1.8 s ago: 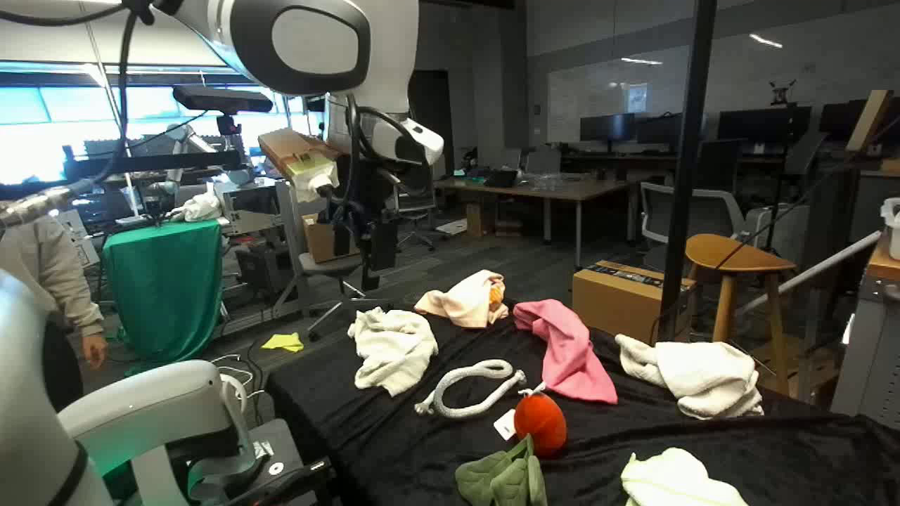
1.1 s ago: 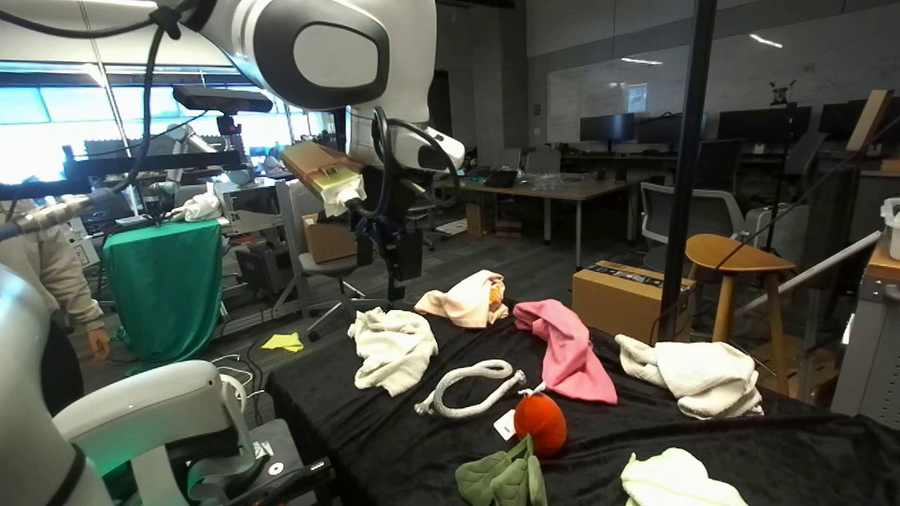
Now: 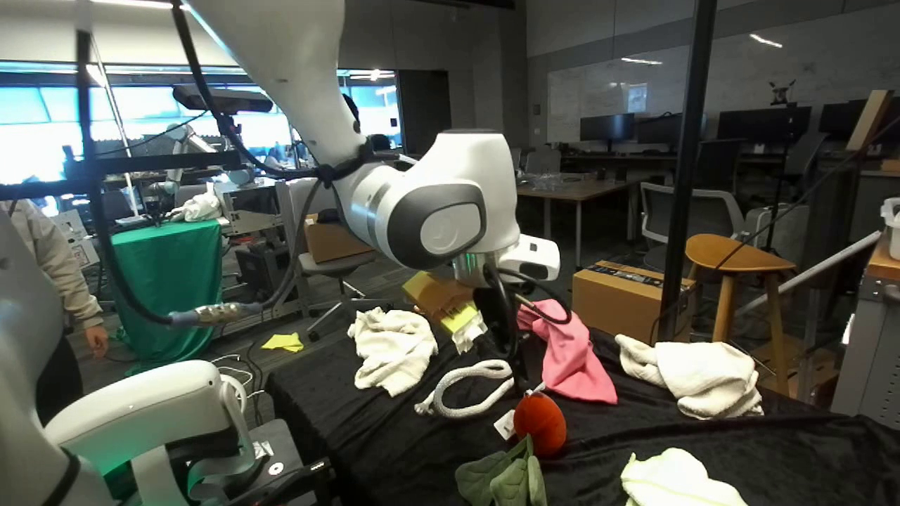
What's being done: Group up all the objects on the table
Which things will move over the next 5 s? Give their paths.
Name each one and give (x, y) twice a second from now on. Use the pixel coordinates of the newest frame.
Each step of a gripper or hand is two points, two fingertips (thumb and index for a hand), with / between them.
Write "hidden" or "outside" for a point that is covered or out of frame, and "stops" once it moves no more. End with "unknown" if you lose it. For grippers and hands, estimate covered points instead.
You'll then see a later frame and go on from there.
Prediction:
red plush radish with green leaves: (517, 453) (518, 453) (519, 457) (523, 459) (520, 446) (500, 409) (477, 377) (446, 362) (421, 364) (416, 377) (416, 382)
gripper: (522, 388)/(485, 356) (551, 426)/(517, 391) (571, 448)/(539, 410) (567, 442)/(553, 424) (558, 425)/(552, 417) (528, 387)/(521, 381) (488, 347)/(479, 342) (448, 333)/(440, 330) (421, 339)/(413, 336) (429, 350)/(401, 339) (457, 342)/(419, 326)

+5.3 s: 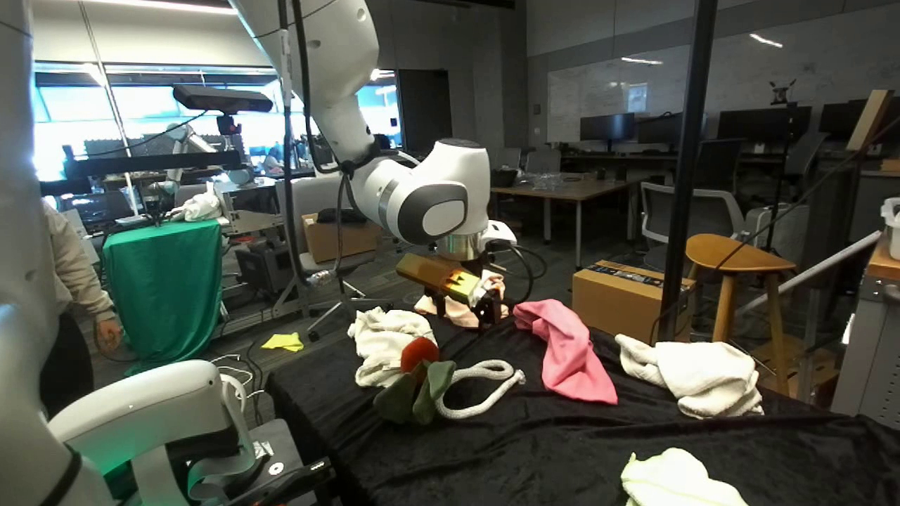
human hand on the right: (121, 336)/(114, 350) (112, 339)/(107, 352) (102, 342)/(100, 355) (98, 341)/(95, 353) (101, 341)/(96, 352) (108, 344)/(99, 358) (112, 349)/(98, 371) (103, 358)/(96, 375) outside outside outside
gripper: (481, 333)/(443, 316) (542, 310)/(500, 298) (608, 288)/(558, 279) (668, 308)/(611, 297) (720, 329)/(658, 315) (745, 356)/(681, 337) (745, 372)/(683, 350) (745, 381)/(685, 358) (694, 373)/(670, 362) (670, 371)/(666, 369) (675, 356)/(669, 353)

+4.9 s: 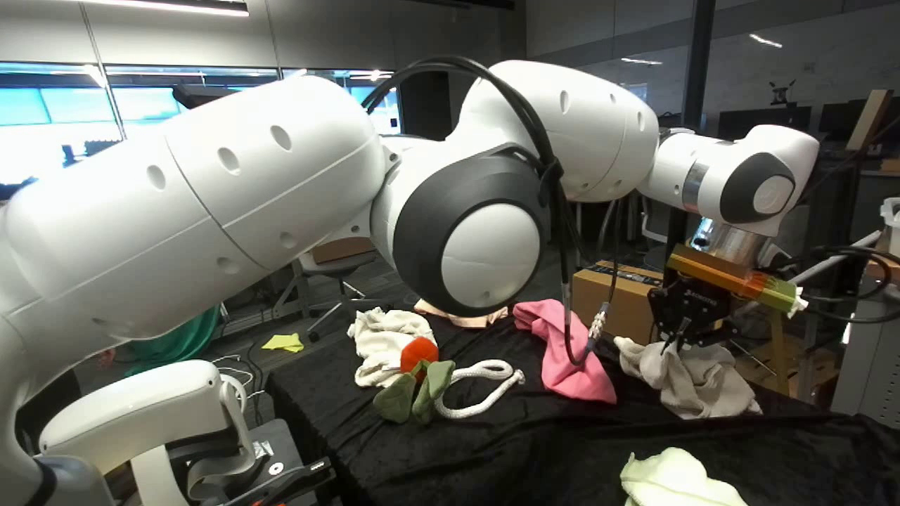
white towel: (692, 375) (673, 350) (622, 325) (566, 310) (507, 299) (418, 295) (402, 283) (410, 330) (412, 346) stops
gripper: (674, 362)/(668, 359) (659, 308)/(654, 306) (604, 278)/(599, 276) (549, 251)/(544, 250) (473, 243)/(468, 241) (397, 222)/(393, 221) (390, 217)/(387, 216) (410, 243)/(390, 239) (459, 256)/(414, 242) (531, 303)/(482, 277) (596, 373)/(545, 332)

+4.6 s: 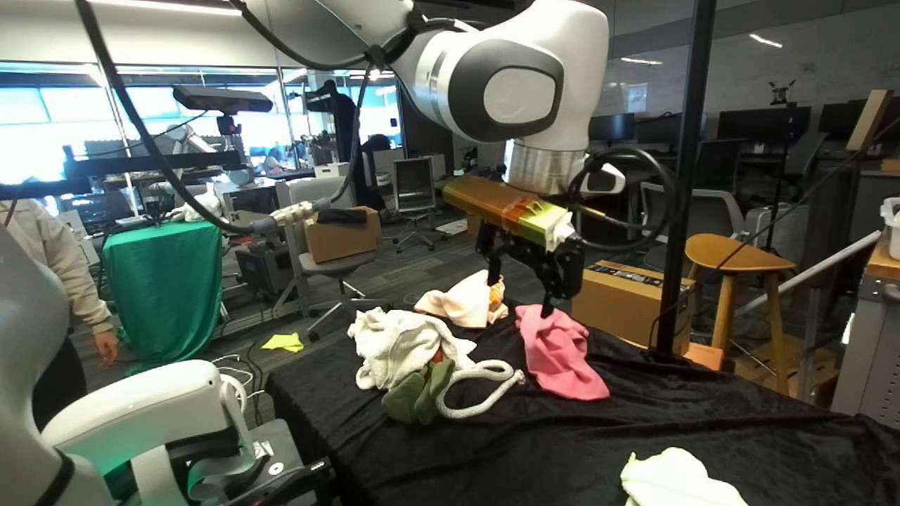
light green towel: (679, 486) (679, 486) (679, 486) (679, 486) (679, 486) (681, 488) (682, 491) (683, 492) (683, 489) (665, 459) (610, 396)
gripper: (547, 316)/(496, 288) (603, 386)/(553, 343) (635, 468)/(589, 407) outside/(608, 456) outside/(618, 460) outside/(647, 466) outside/(656, 470) outside/(662, 491) (673, 501)/(670, 495) (637, 441)/(634, 436) (601, 358)/(598, 355)

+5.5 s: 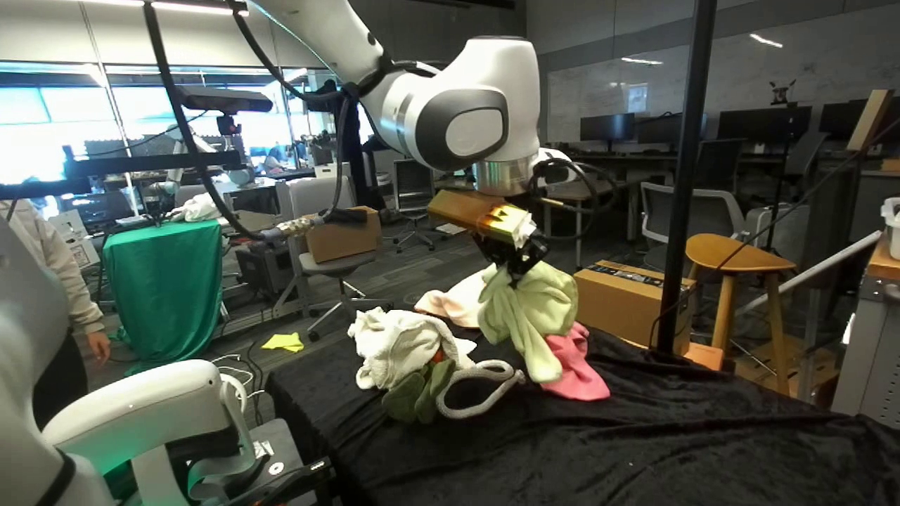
light green towel: (527, 313) (464, 320) (443, 330) (440, 338) (440, 365) stops
human hand on the left: outside outside outside outside (8, 202)/(22, 208) (74, 201)/(100, 203) (98, 218)/(123, 220) (112, 240)/(133, 243) (127, 261)/(143, 266) outside outside
gripper: (516, 288)/(512, 286) (454, 293)/(450, 292) (434, 305)/(428, 304) (445, 305)/(429, 301) (485, 293)/(442, 286) (528, 289)/(481, 285) (545, 282)/(500, 280) (564, 297)/(521, 294) (584, 326)/(542, 322) (587, 334)/(545, 328) (576, 331)/(537, 319)

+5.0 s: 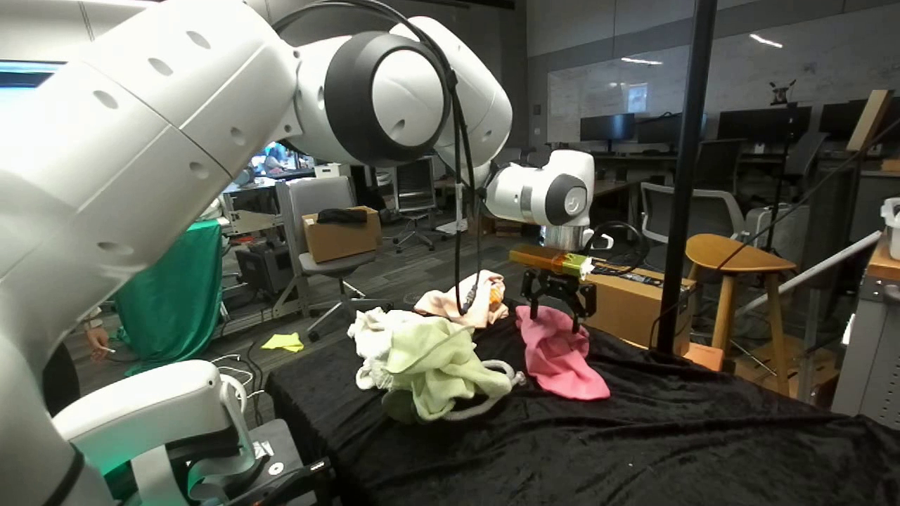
pink towel: (560, 353) (560, 354) (560, 354) (559, 354) (550, 337) (519, 317) (471, 313) (459, 328) (460, 339) (463, 338) (467, 336)
human hand on the left: outside outside outside outside outside outside (25, 198)/(39, 201) (53, 216)/(72, 219) outside outside (84, 193)/(101, 195)
gripper: (576, 331)/(537, 319) (567, 346)/(529, 329) (556, 350)/(525, 335) (542, 348)/(532, 343) (536, 319)/(531, 317) (503, 278)/(497, 276) (455, 289)/(449, 288) (445, 314)/(440, 313) (446, 337)/(441, 336) (459, 336)/(441, 333) (474, 308)/(433, 301)

